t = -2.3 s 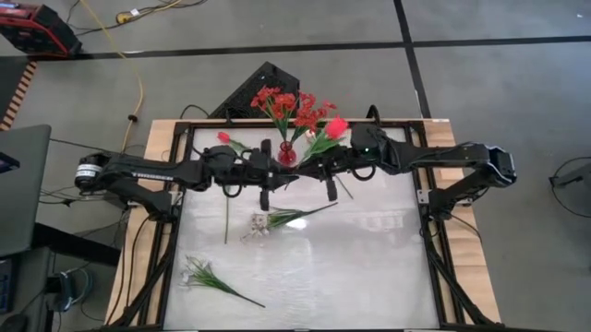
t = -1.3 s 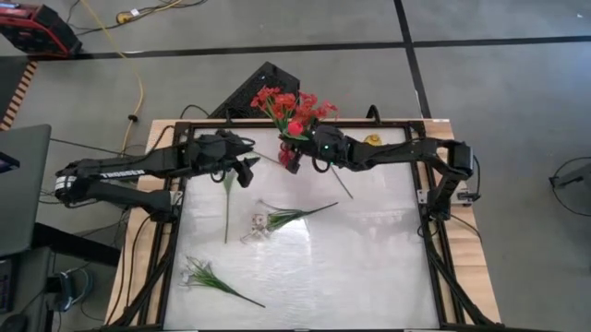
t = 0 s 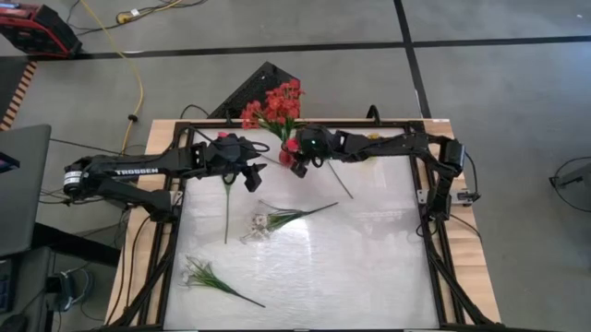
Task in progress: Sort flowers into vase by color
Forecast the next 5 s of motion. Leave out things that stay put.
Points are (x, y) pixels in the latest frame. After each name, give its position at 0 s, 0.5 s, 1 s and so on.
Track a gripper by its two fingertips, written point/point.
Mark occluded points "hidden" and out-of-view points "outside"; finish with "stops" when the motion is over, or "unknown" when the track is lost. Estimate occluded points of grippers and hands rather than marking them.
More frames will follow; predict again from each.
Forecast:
red tulip: (291, 149) (291, 153) (291, 153) (284, 153) (276, 152) (269, 152) (266, 162) (264, 171) (261, 181) (269, 181) (274, 184)
red tulip: (249, 150) (249, 150) (249, 150) (247, 147) (244, 144) (242, 140) (248, 142) (255, 144) (261, 146) stops
red flower bunch: (265, 122) (265, 122) (265, 121) (270, 117) (274, 114) (279, 111) stops
red flower bunch: (286, 110) (286, 111) (286, 111) (291, 112) (295, 113) (300, 114) stops
robot's left gripper: (261, 156)/(266, 165) (256, 161)/(259, 171) (260, 154)/(260, 163) (254, 157)/(253, 163) (254, 161)/(254, 161) (249, 148)/(249, 148) (238, 164)/(238, 164) (248, 159)/(248, 159) (268, 158)/(268, 158) (277, 163)/(277, 163) (276, 166)/(276, 166)
robot's right gripper: (290, 153)/(293, 147) (308, 160)/(312, 151) (325, 161)/(328, 152) (331, 167)/(333, 158) (331, 167)/(332, 158) (330, 167)/(331, 157) (326, 173)/(327, 163) (307, 173)/(304, 161) (290, 161)/(291, 153) (277, 159)/(277, 154) (274, 159)/(273, 158)

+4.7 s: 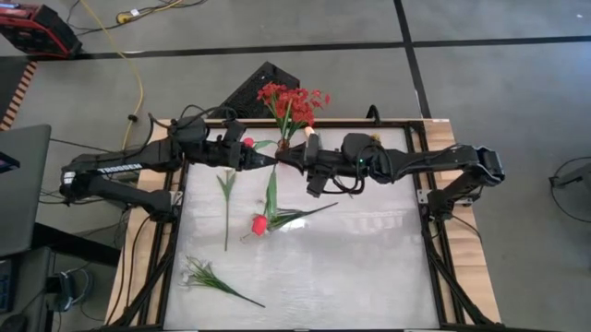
red tulip: (272, 181) (275, 186) (276, 187) (275, 188) (278, 179) (288, 136) (276, 129) (281, 126) (284, 126) (290, 131) (298, 136)
red tulip: (261, 146) (261, 146) (261, 146) (261, 146) (261, 146) (261, 146) (261, 146) (262, 146) (265, 149) (269, 152) (273, 155)
robot's left gripper: (277, 161)/(277, 161) (276, 167)/(276, 167) (276, 169)/(276, 169) (275, 172)/(275, 172) (271, 163)/(271, 163) (234, 115)/(236, 119) (238, 120)/(242, 124) stops
robot's right gripper: (277, 157)/(277, 154) (272, 161)/(272, 160) (272, 163)/(271, 159) (271, 165)/(270, 163) (274, 167)/(274, 166) (283, 152)/(283, 152) (271, 135)/(271, 135) (279, 131)/(279, 131) (280, 134)/(280, 133) (281, 137)/(282, 132) (290, 140)/(291, 131)

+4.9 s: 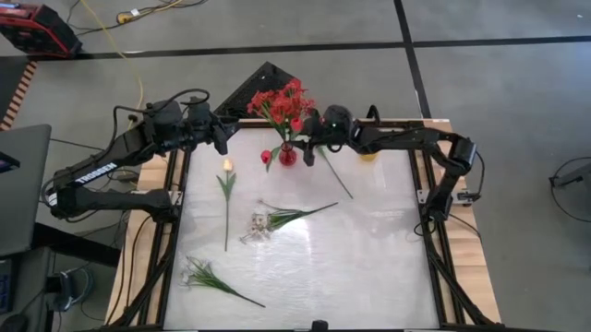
red tulip: (295, 135) (309, 140) (310, 141) (311, 143) (325, 137) (338, 132) (342, 138) (345, 152) (357, 150) (355, 152) (353, 152)
cream tulip: (325, 159) (325, 159) (325, 159) (325, 159) (329, 146) (332, 134) (330, 136) (329, 146) (334, 141) (329, 139) (327, 139)
robot's left gripper: (239, 119)/(243, 123) (239, 121)/(243, 125) (243, 129)/(247, 134) (246, 142)/(250, 147) (245, 140)/(249, 145) (245, 140)/(249, 145) (247, 139)/(251, 144) (255, 148)/(258, 154) (266, 142)/(267, 150) (304, 153)/(305, 162) (323, 160)/(323, 168)
robot's right gripper: (287, 141)/(289, 132) (312, 142)/(314, 133) (330, 162)/(332, 155) (328, 168)/(333, 163) (333, 167)/(334, 166) (336, 148)/(336, 147) (335, 143)/(335, 143) (334, 163)/(334, 163) (344, 158)/(344, 157) (337, 157)/(337, 157) (335, 158)/(335, 157)

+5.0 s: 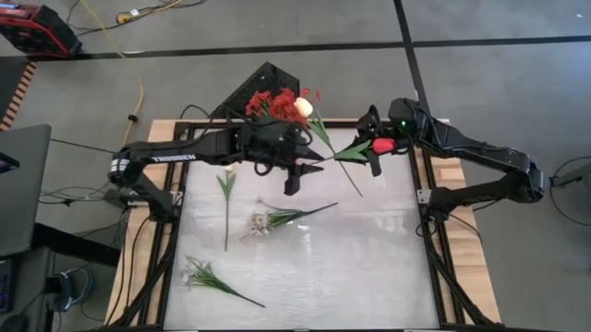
red tulip: (353, 152) (326, 188) (327, 220) (327, 232) (327, 232) (327, 232) (327, 232) (327, 232) (317, 228) (303, 157) (290, 126)
cream tulip: (327, 139) (326, 140) (339, 113) (351, 135) (358, 165) (346, 185) stops
robot's left gripper: (323, 160)/(323, 168) (324, 157)/(325, 165) (305, 142)/(307, 150) (279, 139)/(281, 147) (273, 141)/(274, 150) (265, 150)/(266, 158) (259, 153)/(259, 161) (245, 146)/(246, 155) (230, 141)/(231, 149) stops
robot's right gripper: (335, 158)/(335, 157) (336, 158)/(336, 158) (348, 129)/(348, 129) (363, 150)/(363, 150) (365, 171)/(366, 169) (358, 196)/(356, 187) (342, 216)/(335, 209) (331, 217)/(324, 213) (325, 212)/(325, 211) (301, 162)/(301, 162) (287, 131)/(287, 131)

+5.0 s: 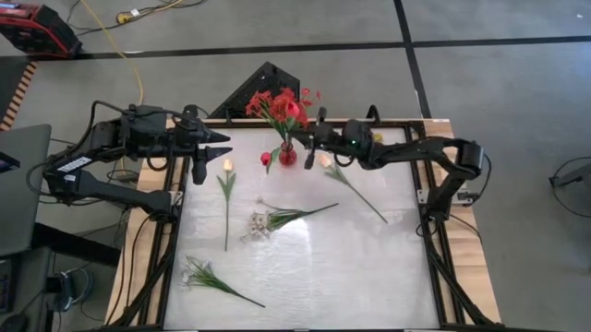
red tulip: (290, 126) (286, 129) (294, 134) (298, 138) stops
cream tulip: (349, 184) (349, 184) (349, 184) (349, 184) (349, 184) (349, 184) (349, 184) (347, 186) (350, 167) (372, 103) (384, 83)
robot's left gripper: (230, 140)/(232, 148) (231, 141)/(233, 149) (233, 141)/(235, 149) (234, 142)/(236, 150) (235, 141)/(237, 149) (235, 143)/(237, 152) (243, 153)/(245, 161) (247, 167)/(249, 173) (232, 158)/(234, 163) (215, 135)/(219, 137) (234, 144)/(239, 147)
robot's right gripper: (287, 131)/(287, 131) (284, 133)/(284, 133) (285, 134)/(287, 129) (296, 152)/(299, 141) (326, 166)/(330, 156) (340, 192)/(345, 184) (351, 185)/(358, 179) (349, 195)/(356, 189) (354, 181)/(354, 181) (369, 106)/(369, 106) (385, 90)/(385, 90)

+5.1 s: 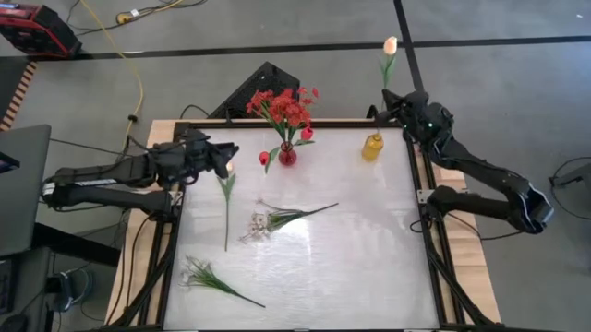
cream tulip: (386, 81) (382, 94) (378, 106) (376, 113) stops
cream tulip: (227, 198) (227, 198) (227, 198) (227, 198) (227, 198) (227, 198) (228, 193) (222, 168) (218, 131) (229, 107) (259, 90)
robot's left gripper: (235, 144)/(239, 147) (228, 138)/(231, 140) (229, 137)/(231, 140) (236, 154)/(238, 159) (225, 182)/(232, 184) (226, 201)/(236, 203) (223, 201)/(224, 201) (226, 172)/(226, 172) (223, 143)/(223, 143) (231, 120)/(231, 120) (270, 108)/(270, 108)
robot's right gripper: (383, 91)/(383, 91) (379, 93)/(379, 93) (377, 102)/(379, 102) (374, 124)/(385, 118) (368, 145)/(376, 134) (359, 160)/(365, 149) (356, 161)/(363, 150) (357, 158)/(363, 146) (357, 144)/(362, 132) (341, 140)/(345, 127) (320, 134)/(324, 119)

